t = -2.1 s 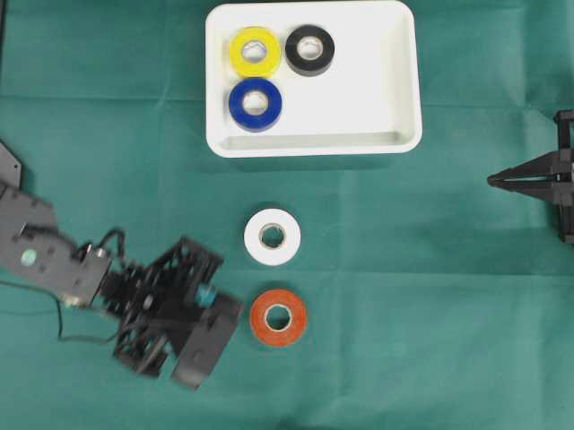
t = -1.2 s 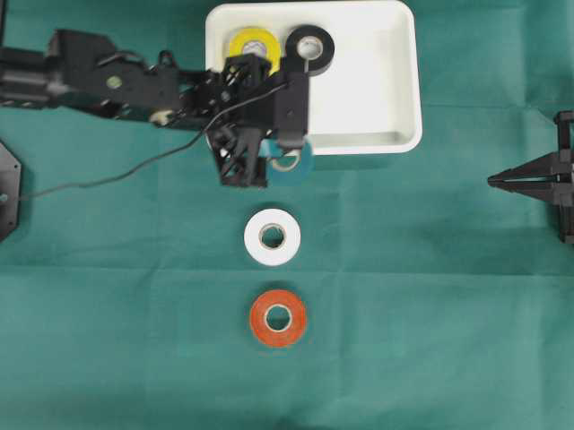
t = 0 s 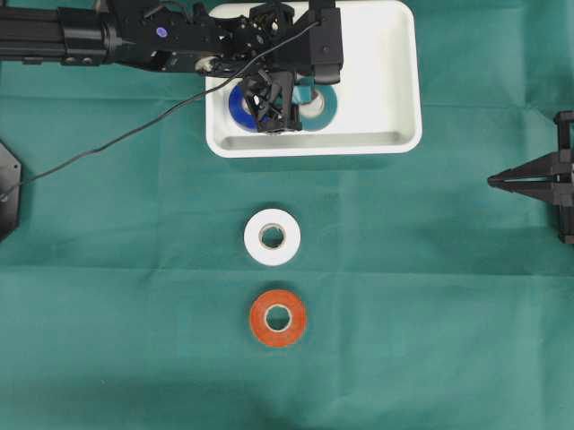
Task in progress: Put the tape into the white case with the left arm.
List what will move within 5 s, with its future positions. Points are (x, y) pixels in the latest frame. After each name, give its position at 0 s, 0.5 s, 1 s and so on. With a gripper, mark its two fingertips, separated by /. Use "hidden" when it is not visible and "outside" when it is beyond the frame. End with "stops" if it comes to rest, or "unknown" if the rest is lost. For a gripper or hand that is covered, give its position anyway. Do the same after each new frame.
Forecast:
robot's left gripper: (316, 71)/(318, 98) (295, 63)/(298, 120) (243, 104)/(240, 164) (188, 135)/(180, 195) (137, 142)/(130, 202) (124, 145)/(116, 205) (127, 160)/(115, 220) (150, 175)/(136, 234) (220, 186)/(206, 244) (267, 185)/(256, 240) (275, 185)/(265, 239)

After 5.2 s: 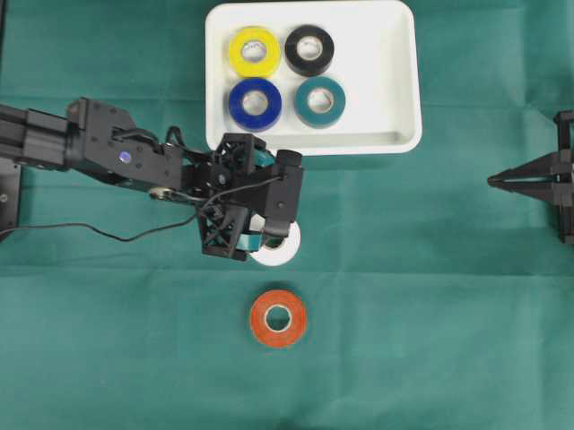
white tape roll: (272, 236) (272, 236) (271, 234) (269, 232) (284, 207) (321, 140) (340, 98) (351, 94) (361, 90) stops
robot's left gripper: (277, 185)/(267, 238) (284, 183)/(275, 235) (282, 203)/(279, 218) (273, 209)/(270, 225) (291, 189)/(287, 206) (333, 109)/(331, 126) (352, 68)/(352, 85) (351, 66)/(350, 93) (355, 56)/(352, 116) (326, 86)/(319, 147) (270, 125)/(262, 187)

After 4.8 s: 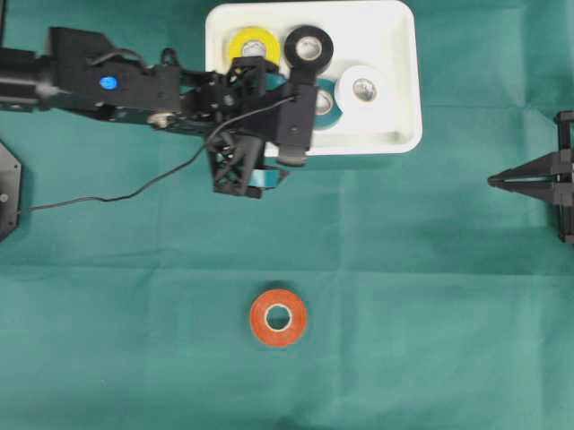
robot's left gripper: (298, 114)/(290, 177) (239, 138)/(230, 201) (194, 151)/(183, 214) (161, 156)/(150, 219) (162, 166)/(148, 228) (165, 198)/(143, 259) (217, 217)/(195, 277) (277, 261)/(250, 320) (310, 277)/(284, 333) (308, 273)/(283, 328) (299, 289)/(293, 302)

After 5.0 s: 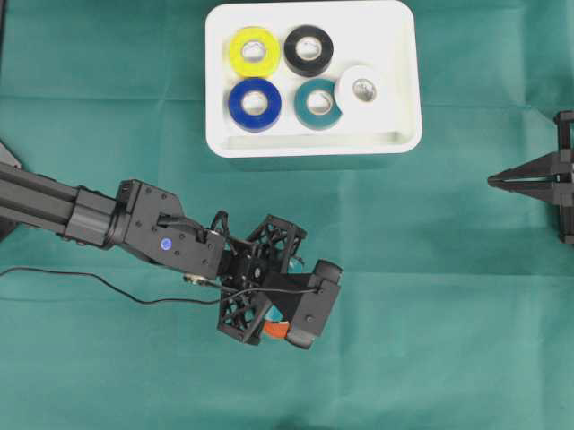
red-orange tape roll: (280, 311) (273, 314) (268, 248) (293, 159) (319, 69) (321, 64) (323, 62) stops
robot's left gripper: (299, 289)/(293, 302) (293, 288)/(287, 302) (282, 225)/(277, 240) (300, 99)/(298, 114) (324, 38)/(323, 53) (332, 19)/(328, 64) (332, 22)/(326, 84) (279, 79)/(275, 142) (234, 139)/(230, 202) (196, 152)/(193, 214) (168, 149)/(164, 214)

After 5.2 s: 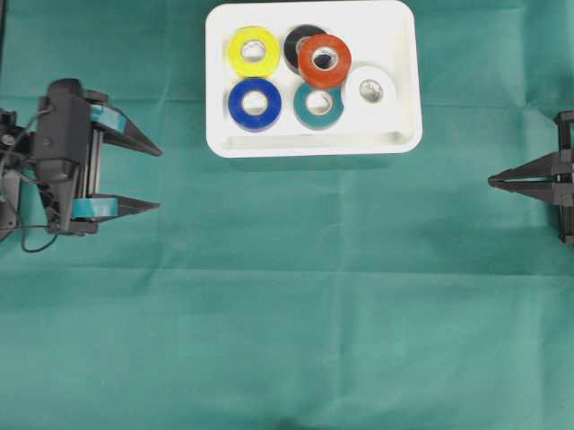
robot's left gripper: (161, 146)/(156, 212) (133, 140)/(128, 208) (105, 135)/(101, 203) (91, 134)/(86, 202) (84, 135)/(78, 204) (84, 141)/(78, 207) stops

